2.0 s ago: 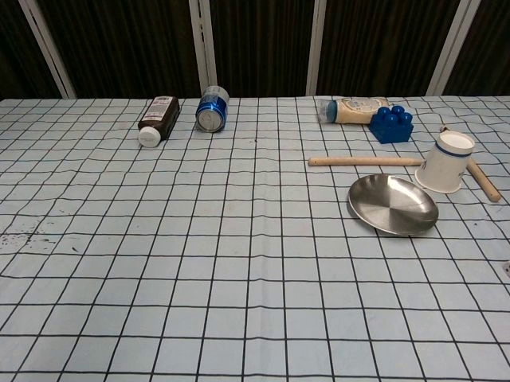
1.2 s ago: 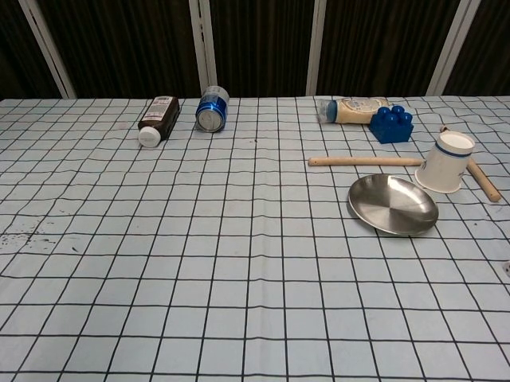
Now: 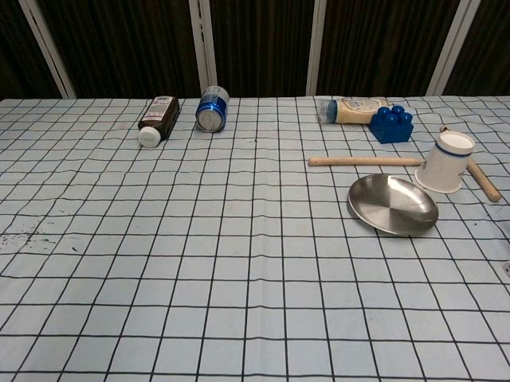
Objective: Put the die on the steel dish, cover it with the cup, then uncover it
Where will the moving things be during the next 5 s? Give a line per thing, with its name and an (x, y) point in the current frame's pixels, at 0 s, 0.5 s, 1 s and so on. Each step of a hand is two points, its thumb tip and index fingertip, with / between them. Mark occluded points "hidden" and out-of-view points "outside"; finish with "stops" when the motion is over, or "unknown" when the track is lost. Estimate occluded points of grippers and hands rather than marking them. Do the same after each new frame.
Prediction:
robot hand with orange thumb tip: outside outside (508, 271)/(508, 244) (508, 272)/(507, 247) (505, 272)/(496, 247) (504, 269)/(492, 244) (508, 274)/(499, 248) (506, 271)/(506, 257) (508, 272)/(508, 257) (508, 271)/(508, 255) outside

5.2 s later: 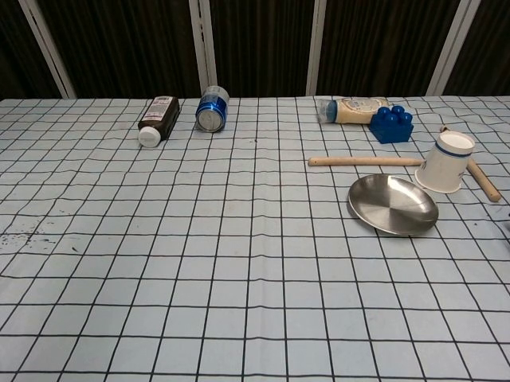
small white die: hidden hidden hidden hidden (461, 208) (398, 175) (389, 189) (390, 202) stops
robot hand with orange thumb tip: outside outside outside outside (464, 217)/(460, 199) (400, 182)/(396, 167) (392, 195)/(387, 181) (393, 207)/(389, 194) (400, 198)/(385, 166) (409, 183)/(381, 128) (445, 166)/(422, 115)

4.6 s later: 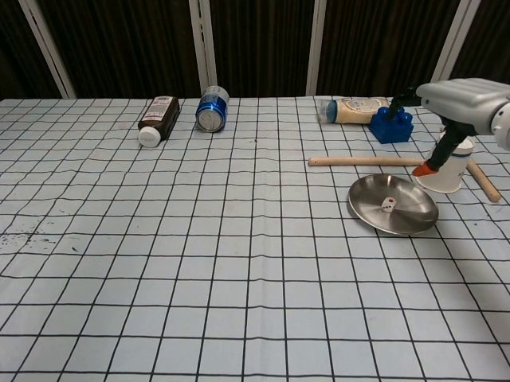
white paper cup with blue stripe: (445, 163) (445, 163) (445, 163) (445, 163) (445, 164) (446, 164) (449, 166) (450, 165) (433, 163) (408, 166) (397, 177)
robot hand with orange thumb tip: (414, 173)/(389, 119) (452, 164)/(430, 114) (464, 164)/(444, 119) (455, 166)/(439, 131) (450, 161)/(438, 134) (450, 158)/(439, 134) (454, 159)/(442, 136) (456, 158)/(444, 136) (439, 156)/(426, 134) (414, 160)/(399, 136) (403, 173)/(386, 147)

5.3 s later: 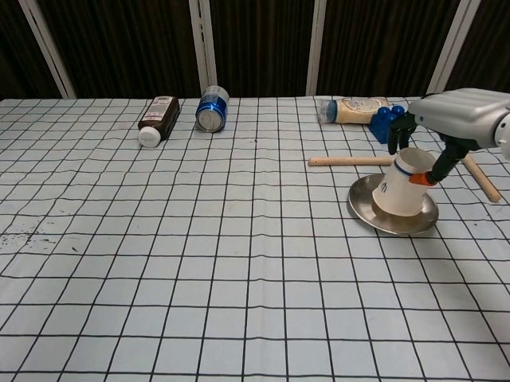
white paper cup with blue stripe: (404, 182) (404, 193) (398, 191) (401, 187) (410, 197) (399, 190) (409, 186) (409, 191) (409, 185) (420, 187) (406, 193)
round steel dish: (393, 205) (393, 205) (393, 203) (395, 200) (400, 202) (398, 202) (403, 202) (405, 206) (407, 205) (415, 206) (413, 212)
robot hand with orange thumb tip: (410, 179)/(392, 152) (411, 190)/(390, 163) (401, 190)/(382, 165) (402, 188)/(384, 164) (411, 200)/(390, 175) (398, 193)/(380, 170) (408, 188)/(392, 169) (407, 195)/(389, 176) (403, 190)/(387, 173) (414, 190)/(399, 173) (398, 199)/(382, 181)

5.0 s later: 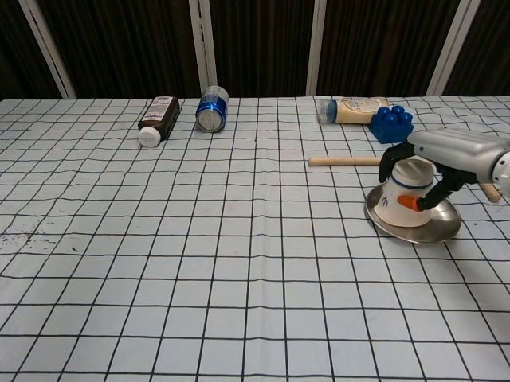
white paper cup with blue stripe: (406, 193) (402, 182) (421, 192) (402, 204) (386, 185) (408, 164) (481, 129) (471, 142) (458, 156) (456, 163) (457, 165)
round steel dish: (413, 212) (400, 208) (411, 208) (407, 213) (402, 217) stops
robot hand with orange thumb tip: (398, 199)/(382, 181) (395, 186)/(381, 169) (414, 196)/(398, 177) (389, 210)/(371, 191) (374, 190)/(357, 171) (395, 169)/(379, 150) (465, 132)/(452, 114) (457, 142)/(444, 127) (446, 158)/(435, 139) (443, 176)/(430, 139) (441, 174)/(425, 110)

